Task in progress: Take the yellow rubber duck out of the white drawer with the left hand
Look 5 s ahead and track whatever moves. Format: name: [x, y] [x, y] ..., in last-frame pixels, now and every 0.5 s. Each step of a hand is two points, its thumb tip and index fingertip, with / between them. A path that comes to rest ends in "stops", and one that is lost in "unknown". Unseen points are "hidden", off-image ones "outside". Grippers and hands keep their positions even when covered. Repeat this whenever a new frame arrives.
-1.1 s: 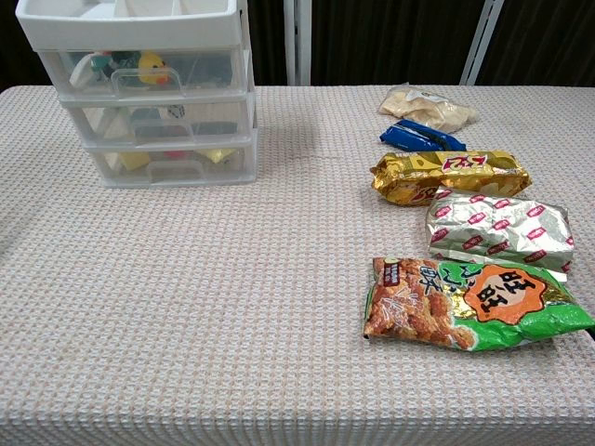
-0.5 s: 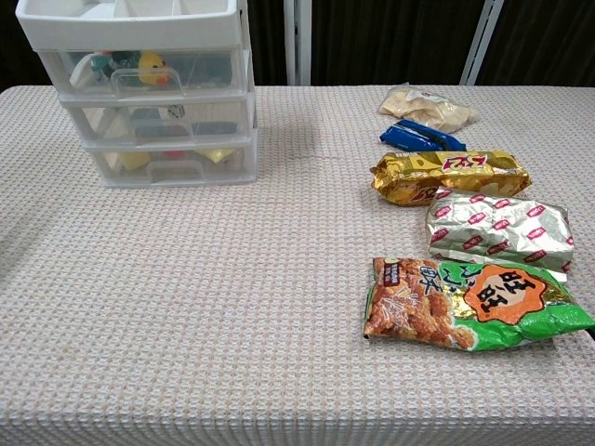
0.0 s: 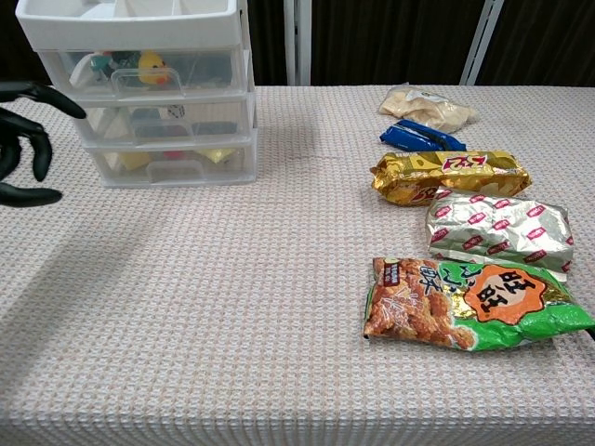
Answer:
yellow rubber duck: [152, 69] [152, 69] [152, 67] [154, 63] [161, 65] [162, 70] [159, 81] [154, 88] stops
clear plastic drawer: [151, 65] [151, 65] [151, 64] [152, 60] [158, 61] [159, 66] [153, 75] [150, 81] stops
left robot hand: [59, 196]/[83, 115] [157, 154]/[165, 104] [172, 123]/[166, 85] [177, 100]/[175, 74] [176, 91]/[185, 75] [172, 98]/[185, 82] [165, 114]/[179, 96] [149, 142]/[162, 115] [87, 176]/[101, 158] [66, 85]/[89, 31] [82, 121]/[109, 91]

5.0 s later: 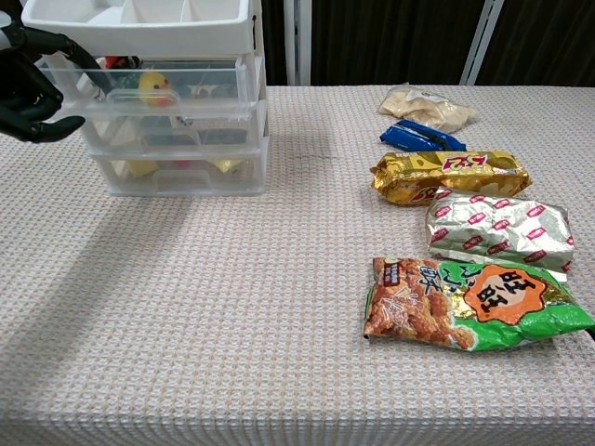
yellow rubber duck: [154, 88] [139, 114] [139, 124] [145, 128] [145, 128] [147, 129] [148, 129] [152, 118] [162, 94] [230, 199] [246, 256]
clear plastic drawer: [150, 81] [138, 106] [136, 111] [134, 117] stops
left robot hand: [82, 121]/[109, 91] [59, 146]/[84, 125] [45, 164]/[86, 130] [32, 87]/[77, 50] [135, 107]/[166, 66] [142, 132]/[172, 98] [140, 138]/[165, 113] [141, 130]/[165, 103] [146, 110]/[177, 75] [204, 218]/[258, 176] [205, 283]/[302, 214]

